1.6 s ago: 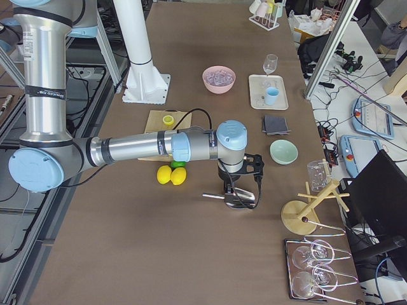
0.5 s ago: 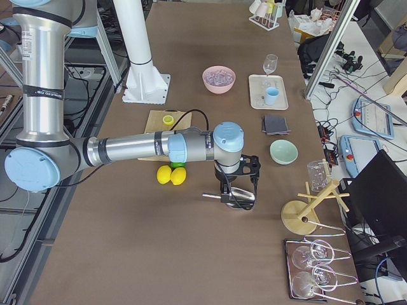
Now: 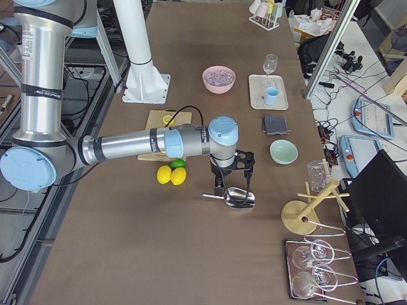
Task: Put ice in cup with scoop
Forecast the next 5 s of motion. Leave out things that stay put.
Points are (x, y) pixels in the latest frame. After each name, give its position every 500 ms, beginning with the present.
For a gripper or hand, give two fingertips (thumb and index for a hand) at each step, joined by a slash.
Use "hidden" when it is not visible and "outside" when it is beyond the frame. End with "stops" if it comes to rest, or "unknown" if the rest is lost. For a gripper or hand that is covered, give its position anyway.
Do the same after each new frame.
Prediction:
metal scoop: (234, 198) (234, 198) (234, 198) (234, 198) (234, 198) (234, 198) (234, 198) (234, 193) (235, 184) (237, 171) (238, 153)
robot's left gripper: outside/(221, 2) outside/(223, 2) outside/(222, 3) (221, 3)/(221, 8) (221, 6)/(220, 11) (221, 12)/(218, 16) (224, 21)/(218, 25) (222, 30)/(215, 33) (222, 41)/(212, 43) (220, 46)/(209, 47) (219, 42)/(207, 43)
robot's right gripper: (222, 173)/(219, 193) (218, 174)/(215, 193) (217, 178)/(213, 196) (218, 182)/(214, 199) (218, 182)/(214, 199) (214, 187)/(211, 203) (212, 189)/(210, 201) (209, 192)/(208, 200) (209, 191)/(209, 195) (211, 173)/(212, 177) (217, 161)/(219, 164)

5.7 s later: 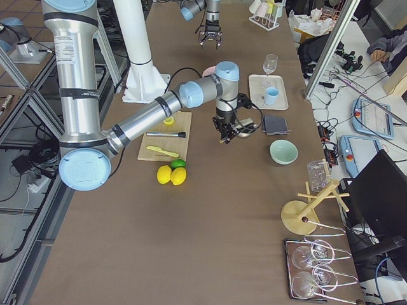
metal scoop: (241, 129) (235, 116) (229, 104) (224, 91) (219, 79) (219, 75) (220, 72) (220, 73) (219, 75) stops
human hand: (378, 60)/(373, 62) (373, 64)/(367, 66) (372, 64)/(366, 67) stops
robot's left gripper: (216, 50)/(203, 49) (211, 64)/(198, 63) (211, 68)/(198, 68) (215, 69)/(202, 69) (216, 68)/(203, 69) (216, 69)/(203, 70) (221, 65)/(208, 66) (221, 67)/(209, 68) (223, 70)/(210, 71) stops
robot's right gripper: (224, 141)/(227, 143) (226, 127)/(230, 128) (223, 109)/(227, 109) (218, 100)/(222, 100) (215, 92)/(219, 92) (218, 78)/(222, 78) (218, 75)/(222, 75) (218, 77)/(222, 78) (216, 80)/(220, 80) stops

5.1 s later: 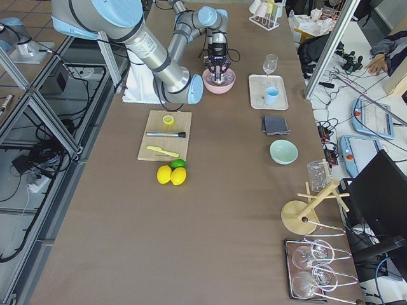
robot's right gripper: (215, 82)/(219, 82) (216, 84)/(220, 84) (216, 86)/(220, 86) (217, 88)/(220, 88) (216, 91)/(220, 90) (215, 91)/(218, 91) (215, 92)/(218, 92) (215, 94)/(218, 94) (215, 96)/(219, 96) (214, 94)/(218, 95) (215, 92)/(219, 93)

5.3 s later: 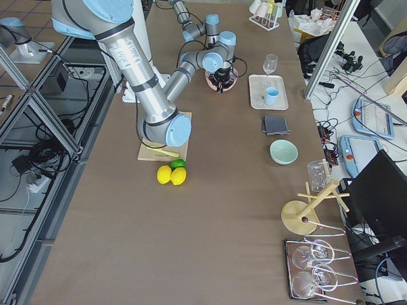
metal scoop: (223, 78) (238, 82) (254, 86) (268, 91) (267, 90) (266, 89) (265, 92) (263, 99) (258, 116) (251, 150) (243, 183)
robot's left gripper: (222, 71)/(209, 72) (224, 67)/(211, 68) (225, 56)/(213, 57) (231, 40)/(219, 40) (235, 27)/(226, 29) (235, 21)/(228, 25) outside/(237, 4) outside outside outside/(230, 1) outside/(231, 0)
robot's right gripper: (217, 91)/(221, 92) (226, 93)/(229, 95) (239, 101)/(242, 103) (255, 100)/(258, 102) (261, 95)/(264, 96) (257, 95)/(260, 96) (256, 95)/(260, 96) (255, 97)/(258, 98) (241, 120)/(244, 122) (226, 158)/(227, 161) (216, 187)/(216, 192)

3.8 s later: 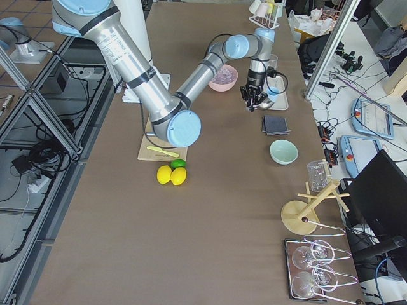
metal scoop: (261, 102) (254, 136) (246, 169) (240, 193) (238, 195) (236, 197) stops
robot's left gripper: outside outside/(231, 0) stops
robot's right gripper: (249, 108)/(252, 110) (231, 139)/(233, 143) (220, 180)/(220, 184) (212, 192)/(212, 197) (209, 194)/(209, 198) (211, 194)/(210, 199) (213, 184)/(213, 200) (219, 171)/(221, 190) (225, 172)/(228, 192) (223, 178)/(227, 200) (222, 181)/(226, 202)

